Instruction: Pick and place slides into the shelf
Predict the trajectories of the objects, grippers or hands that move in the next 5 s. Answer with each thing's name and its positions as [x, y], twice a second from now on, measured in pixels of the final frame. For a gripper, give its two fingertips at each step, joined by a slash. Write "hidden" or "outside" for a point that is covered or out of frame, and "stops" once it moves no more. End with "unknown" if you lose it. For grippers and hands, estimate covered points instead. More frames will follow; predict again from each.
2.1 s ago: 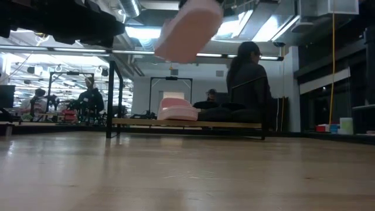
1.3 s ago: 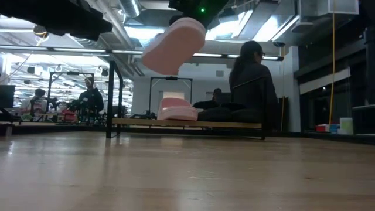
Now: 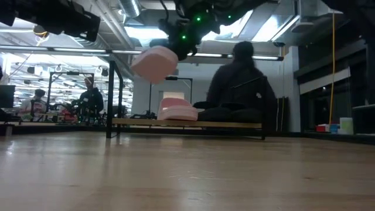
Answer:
pink slide sandal: [154, 64] [148, 76] [143, 87] [139, 97] [140, 100] [140, 102] [138, 106] stops
robot's left gripper: [95, 26]/[95, 26] [92, 33]/[92, 33] [94, 37]/[94, 37] [94, 39]/[94, 39] [93, 40]/[93, 40] [93, 40]/[93, 40] [92, 43]/[92, 43] [90, 46]/[90, 46] stops
robot's right gripper: [159, 64]/[160, 64] [151, 81]/[151, 81] [148, 85]/[148, 85] [145, 91]/[145, 91] [148, 95]/[149, 95] [150, 97]/[151, 97] [148, 103]/[149, 103] [147, 104]/[150, 103] [144, 107]/[152, 103] [140, 100]/[149, 95] [135, 97]/[143, 93]

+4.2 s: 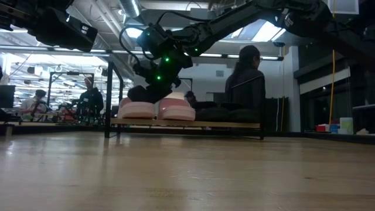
robot's left gripper: [90, 47]/[90, 47] [90, 47]/[90, 47] [90, 47]/[90, 47] [90, 47]/[90, 47] [91, 45]/[91, 45] [96, 34]/[96, 34] [83, 15]/[83, 15] [83, 13]/[83, 13] [86, 22]/[86, 22] [86, 34]/[86, 34] [88, 38]/[88, 38]
robot's right gripper: [143, 107]/[151, 102] [137, 97]/[145, 93] [135, 87]/[142, 82] [136, 63]/[143, 59] [137, 61]/[140, 60] [140, 34]/[142, 34] [135, 27]/[137, 28] outside/[195, 2] outside/[250, 1] [270, 7]/[266, 11] outside/[285, 1]

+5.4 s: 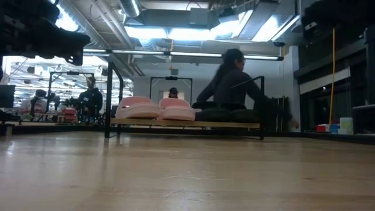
robot's right gripper: [313, 4]/[307, 8] [325, 12]/[319, 16] [323, 31]/[317, 34] [322, 26]/[316, 29] [313, 44]/[309, 45] [298, 53]/[295, 54] stops

